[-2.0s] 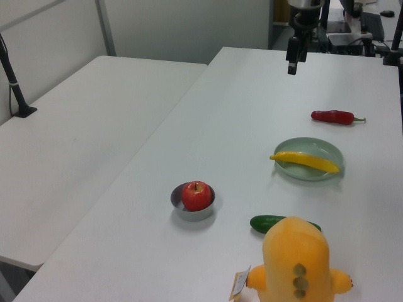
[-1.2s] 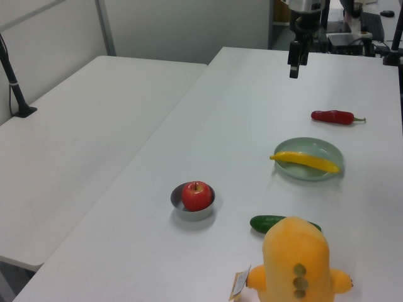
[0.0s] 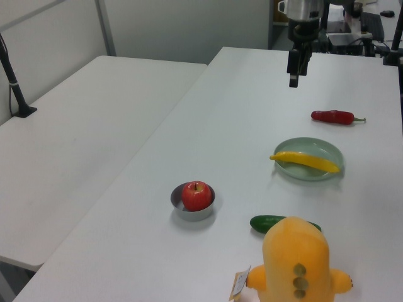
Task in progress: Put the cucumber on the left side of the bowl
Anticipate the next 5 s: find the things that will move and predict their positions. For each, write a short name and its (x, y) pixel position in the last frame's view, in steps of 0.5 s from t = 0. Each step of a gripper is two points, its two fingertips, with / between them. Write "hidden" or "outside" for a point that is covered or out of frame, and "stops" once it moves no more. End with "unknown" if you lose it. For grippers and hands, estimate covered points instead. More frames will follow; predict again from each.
green cucumber: (285, 226) (285, 226) (285, 226) (285, 226) (285, 226) (285, 226) (284, 223) (277, 211) (266, 179) (257, 157) (243, 153)
gripper: (303, 77)/(294, 88) (299, 97)/(291, 109) (295, 127)/(288, 143) (290, 166)/(283, 185) (287, 198)/(280, 221) (287, 211)/(282, 236) (286, 221)/(283, 234) (278, 208)/(275, 221) (267, 176)/(262, 187) (262, 151)/(257, 160) (250, 146)/(245, 155)

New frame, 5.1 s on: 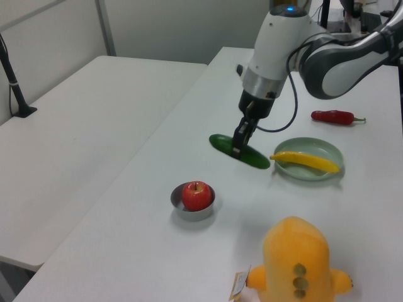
green cucumber: (239, 152) (211, 173) (192, 205) (184, 213) (183, 210) (186, 231) stops
gripper: (242, 149)/(236, 157) (214, 169)/(205, 176) (195, 203)/(186, 210) (188, 210)/(178, 218) (186, 207)/(176, 216) (190, 201)/(174, 216) (187, 187)/(169, 202) (183, 132)/(162, 141) (229, 96)/(210, 108) (282, 85)/(272, 102) (306, 75)/(297, 91)

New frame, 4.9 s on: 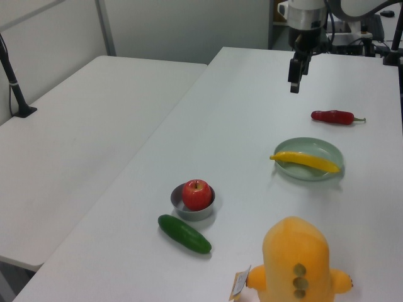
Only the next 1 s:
gripper: (304, 76)/(296, 92) (307, 77)/(296, 90) (300, 88)/(289, 101)

